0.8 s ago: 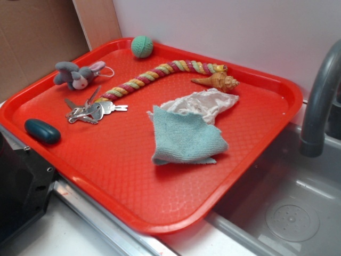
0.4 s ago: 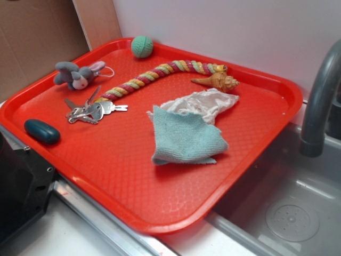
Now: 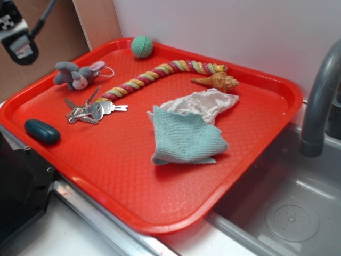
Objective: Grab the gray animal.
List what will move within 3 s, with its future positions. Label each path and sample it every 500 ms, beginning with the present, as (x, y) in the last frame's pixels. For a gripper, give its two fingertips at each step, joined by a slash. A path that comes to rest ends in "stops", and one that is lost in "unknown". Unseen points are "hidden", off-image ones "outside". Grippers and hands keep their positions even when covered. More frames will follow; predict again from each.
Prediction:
gray plush bunny: (78, 75) (78, 75) (78, 75) (78, 75) (79, 78) (72, 62) (68, 52)
robot's right gripper: (18, 32)/(34, 54) (67, 54)/(71, 73) (87, 47)/(89, 71) (70, 51)/(71, 74) (75, 73)/(73, 97) (74, 82)/(72, 98) (69, 32)/(76, 44)

